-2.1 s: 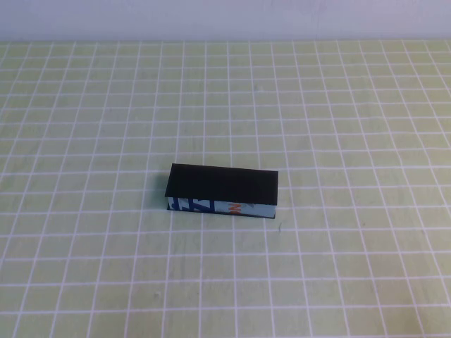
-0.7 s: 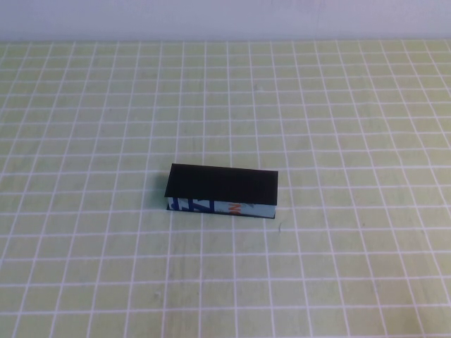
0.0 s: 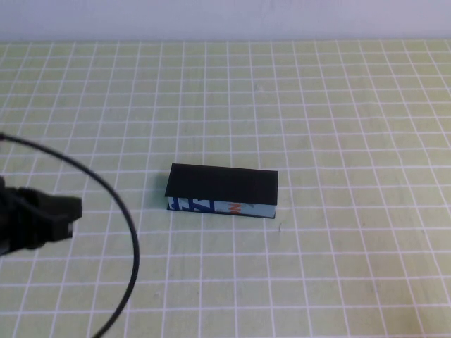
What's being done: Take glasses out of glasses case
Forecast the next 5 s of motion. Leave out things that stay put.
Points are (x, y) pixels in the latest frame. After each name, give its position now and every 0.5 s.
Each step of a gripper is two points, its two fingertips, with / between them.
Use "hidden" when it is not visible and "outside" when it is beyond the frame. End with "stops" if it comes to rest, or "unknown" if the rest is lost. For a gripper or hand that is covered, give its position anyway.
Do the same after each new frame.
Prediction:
robot's left gripper: (75, 210)/(75, 210) (127, 112)/(127, 112) (168, 108)/(168, 108) (201, 139)/(201, 139) (206, 165)/(206, 165) (202, 169)/(202, 169) (196, 167)/(196, 167) (195, 171)/(195, 171) (197, 170)/(197, 170) stops
robot's right gripper: outside outside outside outside outside (324, 186)/(324, 186) (234, 197)/(234, 196) (223, 209)/(227, 189) (225, 210)/(228, 190) (224, 205)/(227, 187) (224, 195)/(225, 191)

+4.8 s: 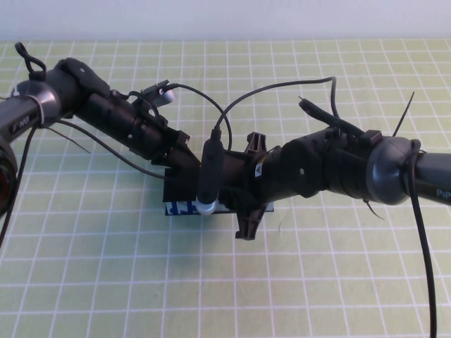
black glasses case with blue patterned sides: (219, 191) (217, 188) (216, 187) (213, 188) (213, 188) (214, 189) (215, 183) (216, 178) (217, 173) (218, 176) (219, 177)
robot's left gripper: (197, 170)/(197, 170) (196, 166)/(196, 166) (154, 92)/(154, 92) (172, 181)/(172, 181) (179, 186)/(179, 186) (182, 179)/(182, 179) (184, 181)/(184, 181) (185, 184)/(185, 184) (189, 188)/(189, 188) (191, 182)/(191, 182) (181, 149)/(181, 149)
robot's right gripper: (224, 200)/(226, 188) (222, 184)/(222, 183) (220, 180)/(220, 179) (215, 173)/(215, 172) (216, 172)/(216, 172) (212, 177)/(215, 170) (214, 200)/(215, 199) (224, 186)/(224, 185) (237, 143)/(237, 143) (236, 159)/(236, 159) (232, 165)/(232, 165)

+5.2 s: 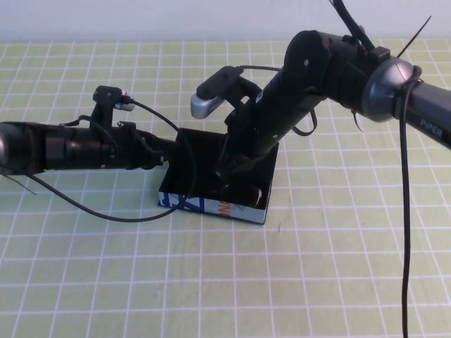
black glasses case with blue patterned sides: (220, 176) (221, 175) (221, 174) (221, 174) (221, 174) (221, 174) (227, 173) stops
black-framed glasses: (221, 192) (221, 192) (221, 193) (221, 193) (221, 189) (220, 187) (231, 177) (281, 158) (358, 134) (355, 181) (348, 196)
robot's left gripper: (181, 149)/(181, 149) (182, 149)/(182, 149) (184, 149)/(184, 149) (184, 149)/(184, 149) (184, 150)/(184, 150) (184, 152)/(184, 152) (188, 155)/(188, 155) (178, 126)/(178, 126) (175, 120)/(175, 120) (176, 121)/(176, 121) (176, 117)/(176, 117)
robot's right gripper: (219, 169)/(220, 168) (216, 188)/(219, 174) (214, 190)/(217, 176) (211, 188)/(216, 170) (214, 197)/(219, 179) (216, 196)/(219, 183) (220, 190)/(220, 187) (236, 145)/(237, 143) (363, 103)/(365, 103) (346, 175)/(348, 176) (336, 184)/(355, 187)

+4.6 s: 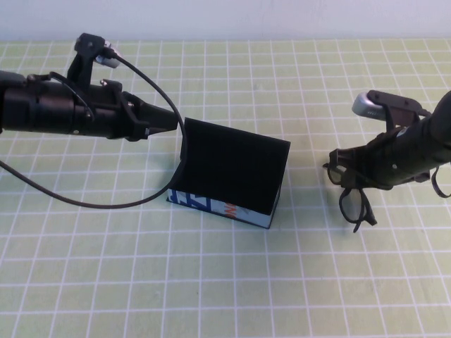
robot's left gripper: (176, 121)/(176, 121) (169, 102)/(169, 102) (94, 29)/(94, 29) outside outside outside outside outside outside outside outside
robot's right gripper: (343, 182)/(346, 183) (340, 175)/(359, 178) (437, 176)/(441, 176) outside outside outside outside outside outside stops

